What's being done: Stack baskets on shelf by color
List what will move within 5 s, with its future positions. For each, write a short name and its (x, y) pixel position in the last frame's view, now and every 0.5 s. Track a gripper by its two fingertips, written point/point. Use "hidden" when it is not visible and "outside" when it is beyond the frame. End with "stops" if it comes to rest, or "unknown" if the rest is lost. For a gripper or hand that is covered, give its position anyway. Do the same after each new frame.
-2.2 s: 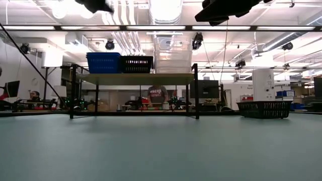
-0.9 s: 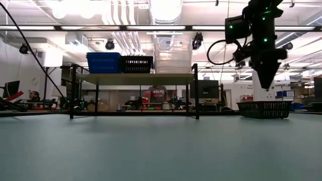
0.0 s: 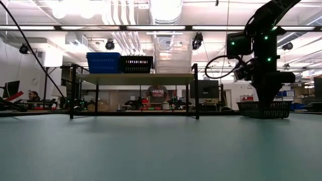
black slotted plastic basket: (265, 109) (262, 99) (221, 59) (190, 52) (158, 44) (138, 46) (137, 55) (137, 57) (136, 62) stops
robot's left gripper: outside outside outside outside outside outside outside outside outside outside (124, 10)/(124, 10)
robot's right gripper: (254, 99)/(251, 97) (251, 94)/(251, 94) (218, 29)/(218, 29) outside (121, 12)/(121, 12) (131, 28)/(132, 28) (130, 25)/(132, 24) (121, 40)/(121, 40) (120, 15)/(120, 15) (146, 8)/(146, 8) outside

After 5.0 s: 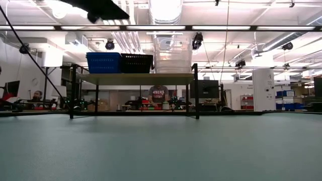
robot's left gripper: (124, 10)/(124, 10) (128, 46)/(128, 46) (127, 49)/(127, 49) (128, 49)/(128, 49) (129, 46)/(129, 46) (135, 44)/(135, 44) (136, 52)/(136, 52) (137, 45)/(137, 45) (134, 54)/(134, 54) (134, 43)/(134, 43) (137, 52)/(137, 52)
robot's right gripper: outside (201, 4)/(201, 4) (205, 6)/(205, 6) (206, 5)/(206, 5) (207, 8)/(207, 8) (206, 8)/(206, 8) (206, 8)/(206, 8) (207, 9)/(207, 9) (208, 10)/(208, 10) (210, 15)/(210, 15) (212, 19)/(212, 19)

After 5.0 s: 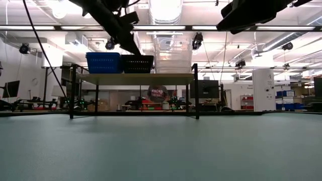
robot's left gripper: (137, 52)/(137, 52) (135, 38)/(135, 38) outside outside (54, 7)/(54, 7) (67, 26)/(67, 26) stops
robot's right gripper: (212, 19)/(212, 19) (213, 24)/(213, 24) (202, 16)/(202, 16) (225, 19)/(225, 19) (229, 31)/(229, 31) (229, 42)/(229, 42) (229, 46)/(229, 46) stops

